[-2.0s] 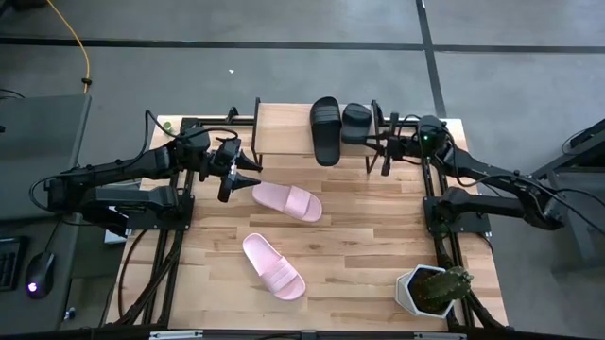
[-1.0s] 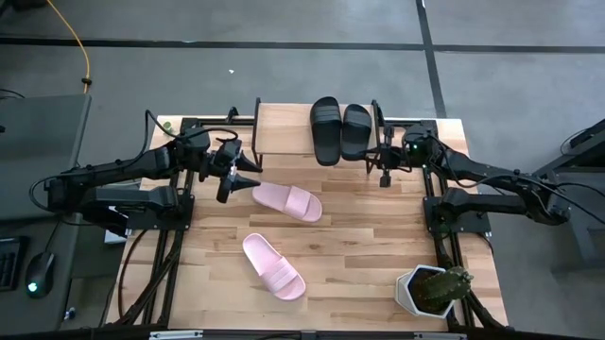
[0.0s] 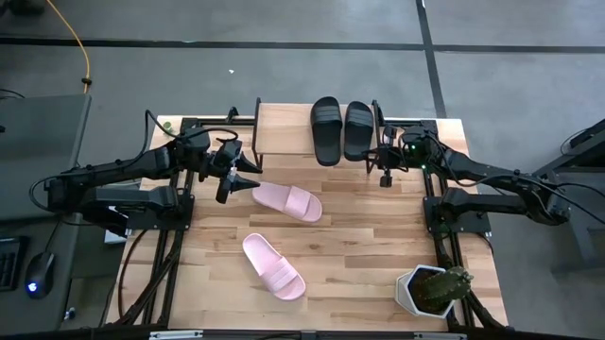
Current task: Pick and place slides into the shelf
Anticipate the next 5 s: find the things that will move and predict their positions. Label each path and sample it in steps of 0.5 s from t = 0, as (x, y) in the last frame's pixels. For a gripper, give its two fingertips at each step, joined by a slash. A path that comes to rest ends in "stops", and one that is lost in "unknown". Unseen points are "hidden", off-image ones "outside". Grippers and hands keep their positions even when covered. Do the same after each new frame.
robot's right gripper: (362, 157)/(362, 155) (365, 158)/(366, 153) (366, 161)/(367, 152) (365, 165)/(366, 153) (364, 163)/(367, 148) (361, 151)/(365, 135) (360, 164)/(360, 147) (343, 150)/(347, 133) (340, 131)/(348, 117) (332, 129)/(339, 115) (334, 124)/(339, 114)

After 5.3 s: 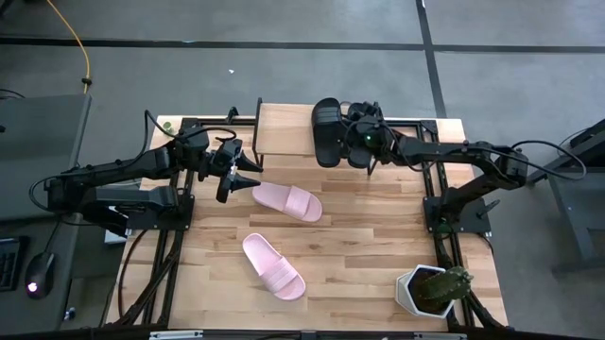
robot's right gripper: (335, 122)/(339, 115) (335, 121)/(340, 112) (332, 122)/(336, 116) (335, 119)/(335, 118) (337, 119)/(337, 119) (339, 119)/(339, 119) (342, 119)/(342, 119) (342, 119)/(342, 119) (342, 125)/(346, 117) (342, 128)/(346, 120) (333, 142)/(336, 133)

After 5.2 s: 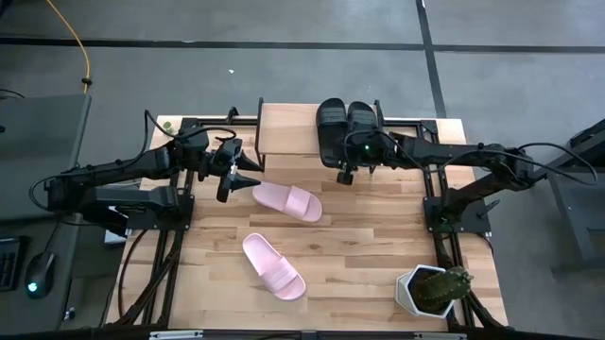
robot's left gripper: (263, 170)/(261, 182) (263, 170)/(261, 182) (264, 176)/(263, 186) (269, 186)/(270, 194) (276, 194)/(277, 201) (280, 196)/(283, 203) (284, 197)/(287, 204) (286, 199)/(288, 206) (289, 204)/(291, 210) stops
robot's right gripper: (324, 156)/(326, 146) (319, 182)/(318, 172) (317, 193)/(316, 183) (319, 197)/(317, 187) stops

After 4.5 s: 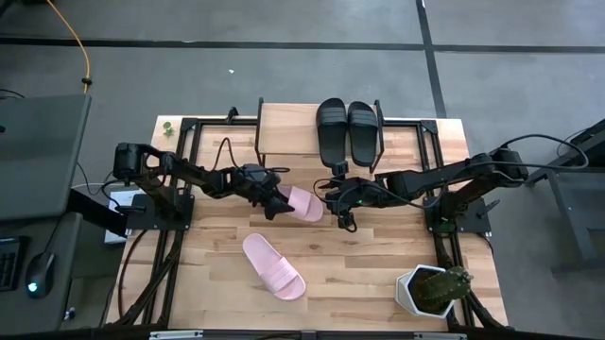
pink slide: (289, 201) (291, 203) (292, 204) (295, 207) (297, 213) (300, 218) (300, 218) (296, 201) (295, 180) (294, 171) (293, 172)
robot's left gripper: (293, 204)/(295, 210) (293, 204)/(295, 210) (294, 207)/(294, 207) (293, 209)/(293, 209) (294, 217)/(294, 217) (296, 221)/(296, 221) (294, 223)/(294, 223) (288, 210)/(288, 210) (284, 186)/(284, 186) (282, 175)/(282, 176) (282, 176)/(282, 176)
robot's right gripper: (319, 199)/(318, 189) (319, 199)/(318, 189) (319, 199)/(318, 189) (319, 199)/(318, 188) (320, 198)/(319, 188) (320, 198)/(319, 188) (322, 196)/(321, 186) (325, 187)/(325, 177) (326, 190)/(327, 182) (326, 196)/(326, 188) (322, 203)/(322, 191)

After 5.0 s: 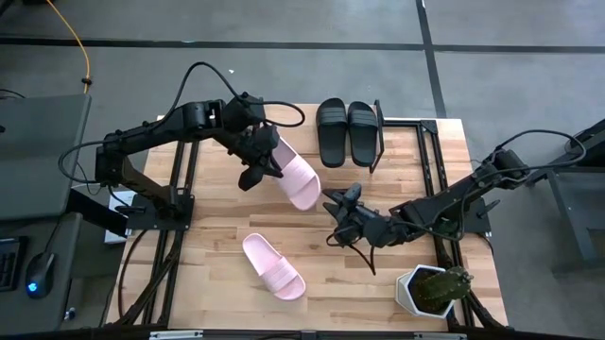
pink slide: (293, 172) (296, 174) (295, 175) (292, 186) (292, 192) (292, 193) (295, 188) (296, 171) (297, 141) (302, 118) (303, 117)
robot's left gripper: (282, 176)/(282, 176) (285, 177)/(285, 177) (284, 178)/(284, 179) (280, 184)/(280, 184) (281, 195)/(281, 195) (281, 195)/(281, 195) (285, 178)/(285, 181) (283, 147)/(286, 161) (276, 119)/(282, 137) (270, 114)/(276, 132) (270, 113)/(276, 131)
robot's right gripper: (322, 203)/(322, 191) (314, 206)/(313, 196) (312, 202)/(312, 195) (310, 204)/(310, 198) (308, 210)/(307, 203) (305, 212)/(305, 211) (306, 209)/(306, 209) (306, 195)/(306, 195) (305, 161)/(305, 161) (307, 137)/(308, 137) (310, 131)/(310, 131)

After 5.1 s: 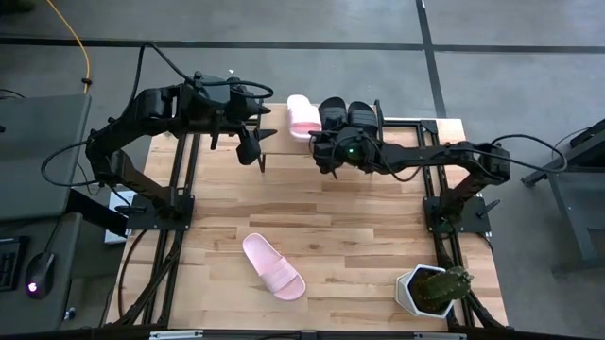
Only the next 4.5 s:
robot's right gripper: (309, 134)/(309, 133) (308, 136)/(308, 135) (309, 139)/(309, 139) (311, 144)/(311, 144) (311, 145)/(311, 144) (313, 141)/(313, 141) (313, 146)/(313, 143) (312, 151)/(313, 143) (312, 158)/(314, 144) (309, 165)/(310, 147)

